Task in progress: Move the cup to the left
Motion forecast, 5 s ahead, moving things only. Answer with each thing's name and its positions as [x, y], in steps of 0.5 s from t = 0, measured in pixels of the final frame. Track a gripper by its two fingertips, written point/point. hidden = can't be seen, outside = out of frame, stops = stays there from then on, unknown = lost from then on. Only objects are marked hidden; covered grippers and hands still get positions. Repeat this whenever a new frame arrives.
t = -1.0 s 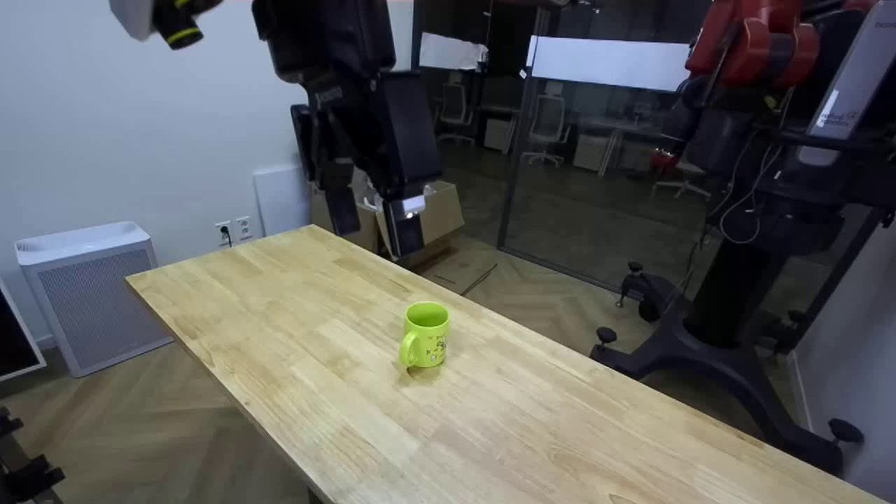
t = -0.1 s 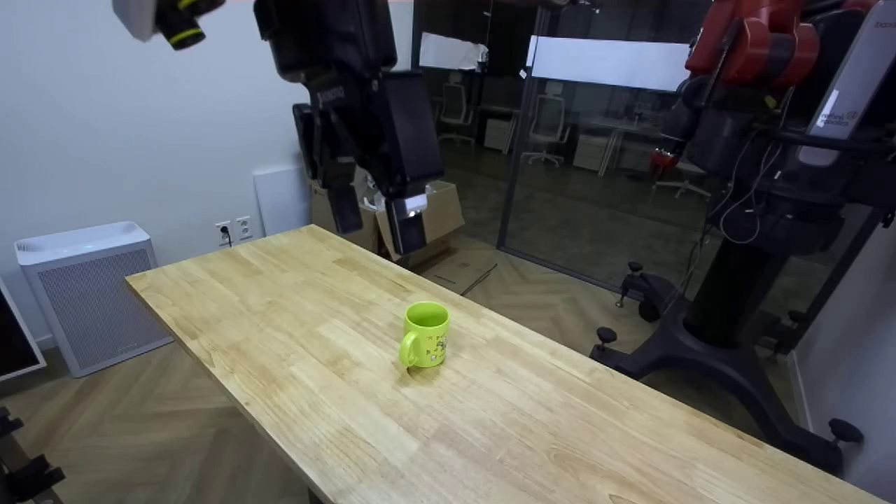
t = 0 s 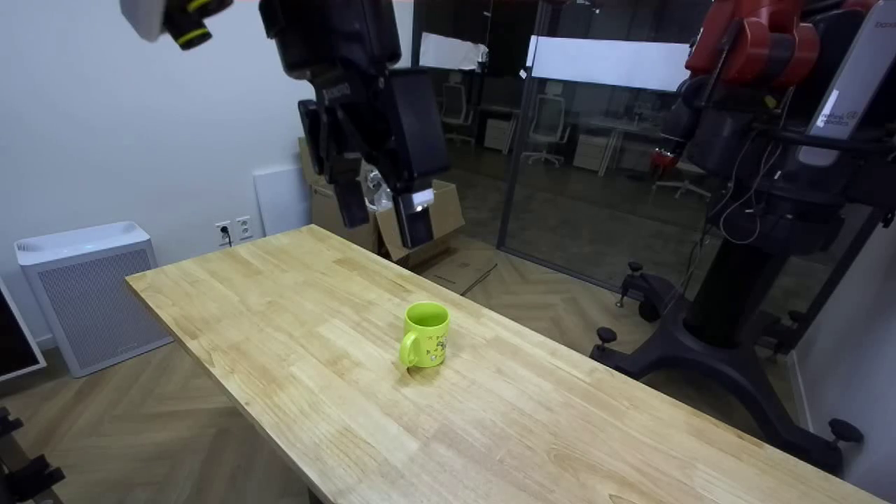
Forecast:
gripper: [419, 241]/[361, 224] [511, 185]/[449, 169] [472, 212]/[418, 190] [481, 230]/[427, 210] [471, 244]/[419, 231] [438, 254]/[393, 242] [435, 260]/[391, 249] [423, 275]/[379, 267] [419, 302]/[376, 292] [421, 323]/[379, 312] [414, 330]/[394, 324]

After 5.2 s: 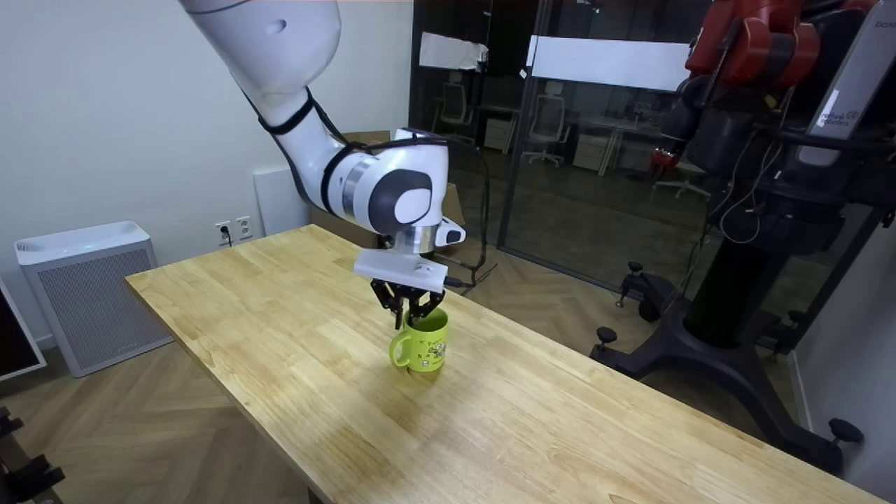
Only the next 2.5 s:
lime green mug: [421, 340] [419, 342] [413, 342] [368, 349] [340, 349] [337, 347]
gripper: [410, 329]/[399, 326] [405, 327]/[401, 326] [404, 327]/[399, 326] [355, 333]/[350, 332] [326, 332]/[321, 331] [328, 331]/[319, 329]

